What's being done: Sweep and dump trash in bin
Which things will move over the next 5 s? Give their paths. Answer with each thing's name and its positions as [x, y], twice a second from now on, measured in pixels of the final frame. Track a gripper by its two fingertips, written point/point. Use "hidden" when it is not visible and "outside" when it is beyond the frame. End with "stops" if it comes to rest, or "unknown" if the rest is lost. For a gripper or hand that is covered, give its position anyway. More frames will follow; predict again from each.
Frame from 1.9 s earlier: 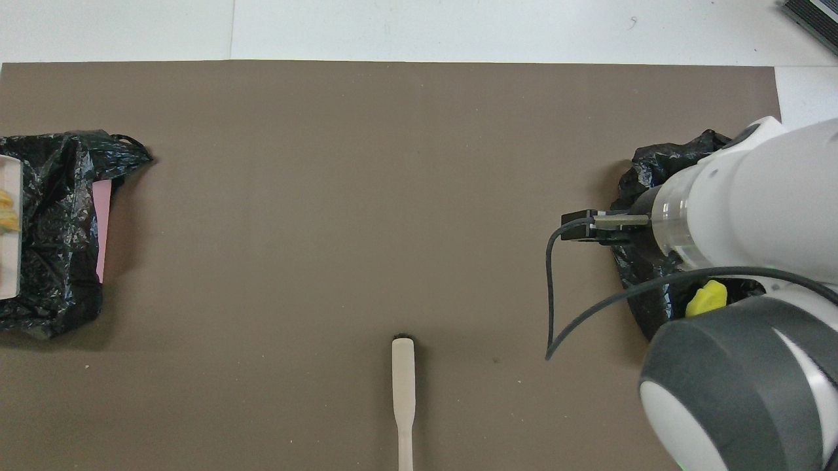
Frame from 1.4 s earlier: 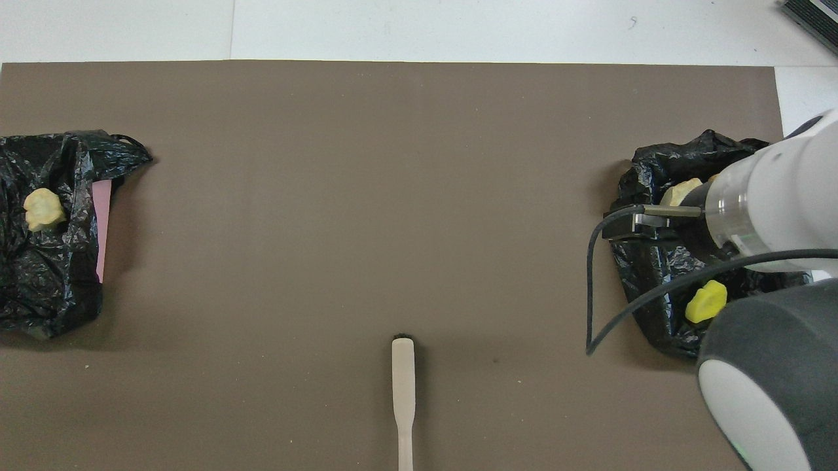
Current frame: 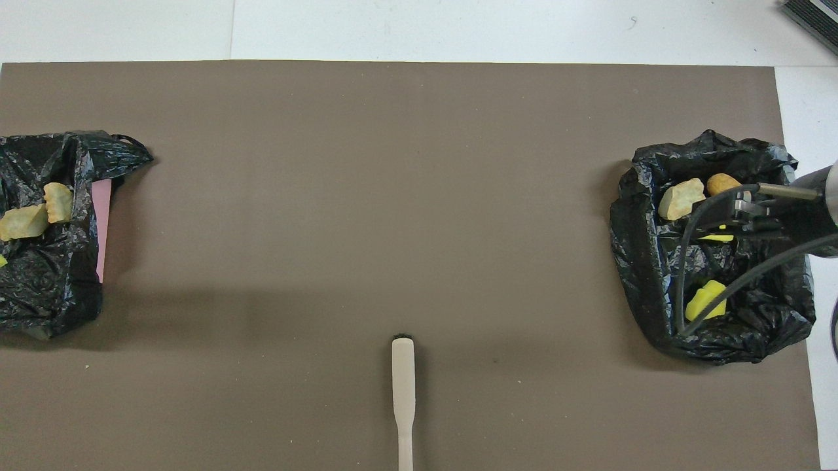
beige dustpan: hidden [0, 242] hidden [0, 240] [0, 203] [8, 224] [1, 222] hidden hidden hidden hidden
yellow sponge scrap: [0, 260] [28, 248] [11, 256] [18, 257] [12, 269] [50, 271] [29, 266] [1, 284] hidden hidden [0, 272]

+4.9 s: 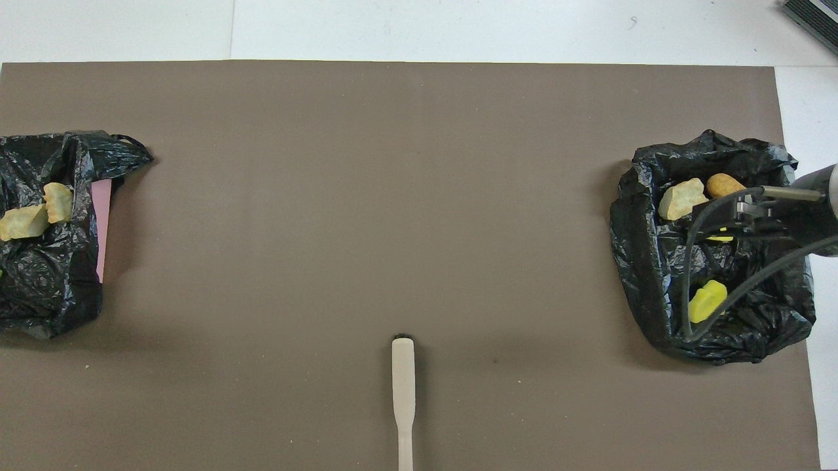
beige dustpan: hidden hidden hidden [13, 238] [18, 214] [72, 206] [147, 218] [210, 220] [276, 198] [344, 187] [379, 198]
robot's left gripper: outside outside outside outside outside outside [52, 247]/[47, 227] [140, 272]/[126, 258] [231, 266]/[214, 257] [342, 247]/[325, 245] [392, 263]/[376, 264]

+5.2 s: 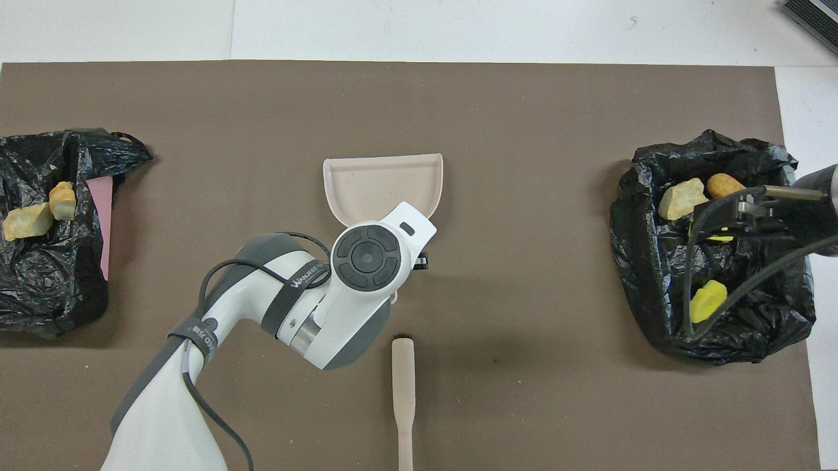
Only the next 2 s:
robot's left gripper: [401, 262]/[371, 264] [348, 213]/[296, 216] [248, 187]/[191, 187] [159, 194]/[96, 188] [109, 223]/[39, 216]

